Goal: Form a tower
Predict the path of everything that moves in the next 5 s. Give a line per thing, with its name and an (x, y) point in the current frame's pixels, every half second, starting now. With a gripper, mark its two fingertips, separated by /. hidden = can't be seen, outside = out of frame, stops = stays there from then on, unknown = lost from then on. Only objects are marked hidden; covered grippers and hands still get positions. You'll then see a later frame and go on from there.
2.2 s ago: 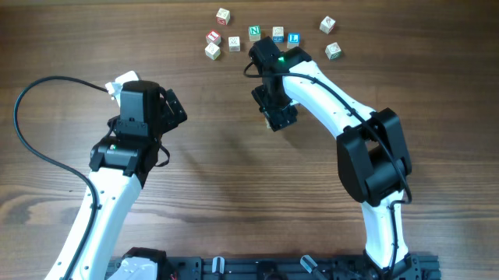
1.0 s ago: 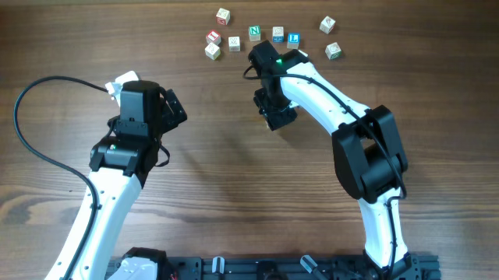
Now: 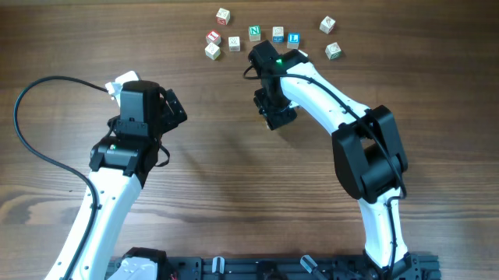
robot's right gripper: (266, 113)/(275, 127) (267, 115)/(273, 125) (267, 116)/(272, 125) (266, 116)/(272, 125) (268, 117)/(272, 128) (264, 108)/(278, 137) (271, 92)/(301, 113) (267, 109)/(303, 106) (257, 113)/(294, 103) (257, 120)/(290, 109) (256, 124)/(288, 113)

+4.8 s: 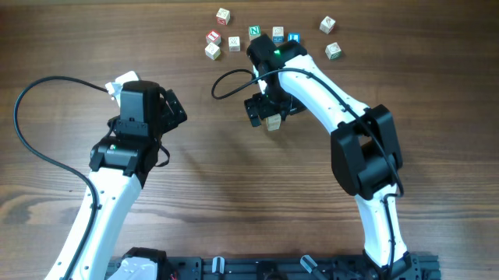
robot's right gripper: (257, 124)/(289, 113) (255, 123)/(288, 112) (260, 124)/(283, 117) (264, 123)/(279, 118) (266, 122)/(277, 119) (267, 122)/(276, 120) (268, 122)/(277, 120) (265, 119)/(287, 120) (259, 93)/(297, 96) (343, 73)/(393, 89) (338, 10)/(384, 35)

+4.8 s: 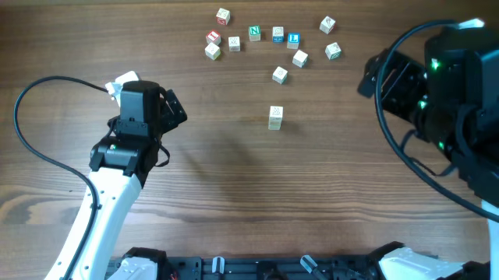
wooden letter block with O: (300, 58) (300, 58) hidden hidden (305, 59) (322, 60) (350, 63) (347, 76) hidden hidden hidden
robot's right gripper: (371, 57)/(422, 84) (300, 28)/(336, 40) (290, 48)/(319, 62) (294, 54)/(309, 61) (296, 58)/(304, 61) (318, 54)/(330, 56) (360, 45)/(373, 51) (344, 69)/(357, 74) (302, 83)/(314, 84) (274, 98)/(285, 98) (260, 99)/(271, 99)

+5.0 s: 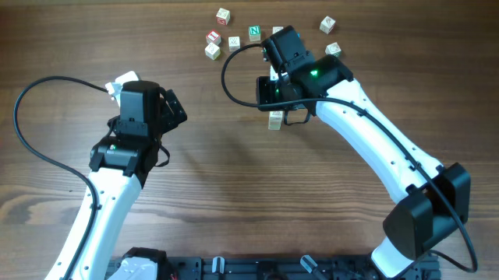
robot's right gripper: (260, 99)/(271, 99) (271, 102)/(282, 102) (274, 105)/(286, 106) stops

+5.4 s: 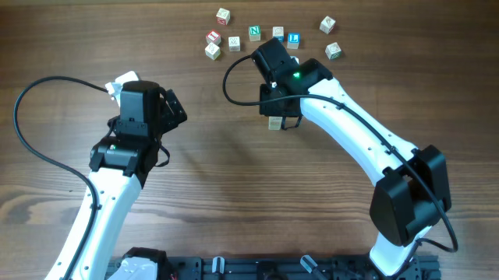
robot's right gripper: (272, 105)/(283, 106) (271, 105)/(284, 106) (271, 105)/(284, 106) (272, 105)/(283, 105) (273, 106)/(283, 106) (272, 106)/(284, 106) (272, 106)/(283, 106) (266, 105)/(286, 105) (287, 71)/(308, 74) (305, 94)/(308, 95) (296, 105)/(296, 106)

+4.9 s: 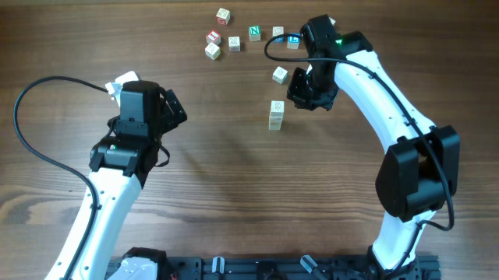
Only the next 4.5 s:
robot's right gripper: (297, 105)/(297, 105) (293, 107)/(293, 107) (290, 105)/(290, 106) (289, 105)/(289, 105) stops

